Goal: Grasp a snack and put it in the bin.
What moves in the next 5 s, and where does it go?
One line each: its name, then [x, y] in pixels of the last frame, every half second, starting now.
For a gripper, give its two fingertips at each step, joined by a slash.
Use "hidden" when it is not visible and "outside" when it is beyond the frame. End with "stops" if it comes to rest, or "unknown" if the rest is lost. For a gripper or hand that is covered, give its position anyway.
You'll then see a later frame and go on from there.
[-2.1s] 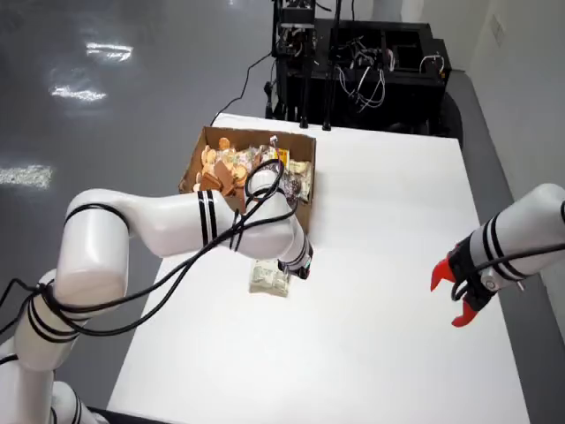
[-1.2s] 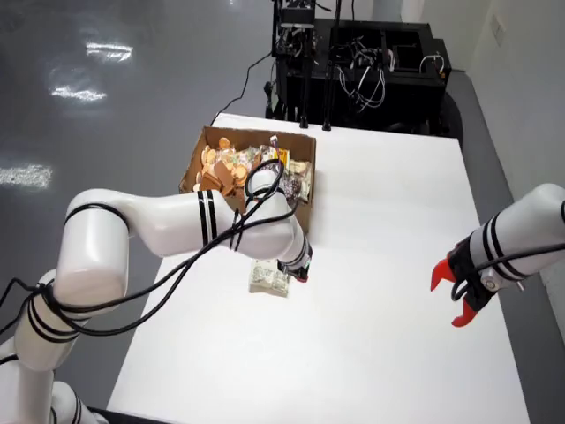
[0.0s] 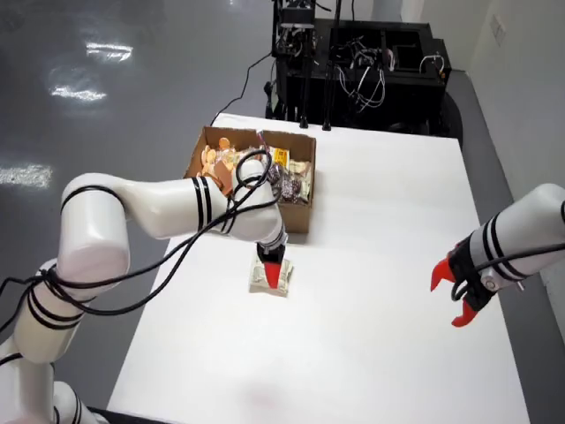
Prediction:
pale green snack packet: [271, 276] [271, 276] [271, 276] [271, 276] [271, 276] [271, 276] [271, 276] [271, 276] [272, 272] [273, 267] [274, 262]
left gripper: [273, 288]/[276, 248] [267, 292]/[269, 253] [267, 296]/[269, 257] [266, 292]/[269, 255] [266, 290]/[269, 253] [266, 290]/[269, 253] [267, 286]/[269, 251] [267, 286]/[269, 252] [269, 281]/[270, 254] [270, 275]/[271, 257] [271, 269]/[272, 260]

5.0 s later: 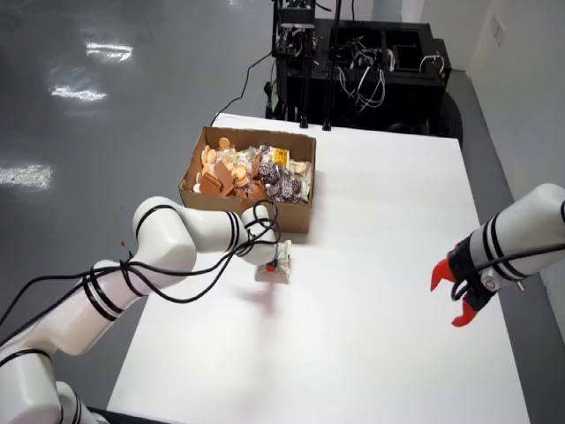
pale green snack packet: [274, 262] [276, 257] [279, 238] [280, 209] [281, 183] [283, 163] [278, 158] [272, 181] [269, 191] [269, 191] hidden
left gripper: [271, 269]/[272, 260] [274, 264]/[275, 255] [277, 244]/[278, 235] [277, 214]/[278, 205] [277, 187]/[278, 178] [278, 166]/[279, 157] [272, 162]/[274, 154] [260, 172]/[269, 150] [259, 179]/[269, 151] [271, 186]/[278, 157] [279, 199]/[284, 168]

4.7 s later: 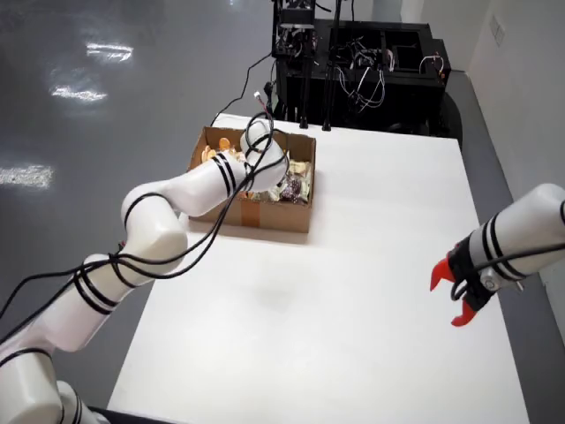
left gripper: [276, 190]/[282, 160] [281, 205]/[285, 174] [280, 219]/[284, 188] [261, 233]/[264, 200] [253, 251]/[257, 217] [258, 267]/[261, 233] [260, 279]/[264, 244] [261, 280]/[264, 246] [260, 277]/[264, 243] [259, 275]/[263, 240] [258, 272]/[262, 238]

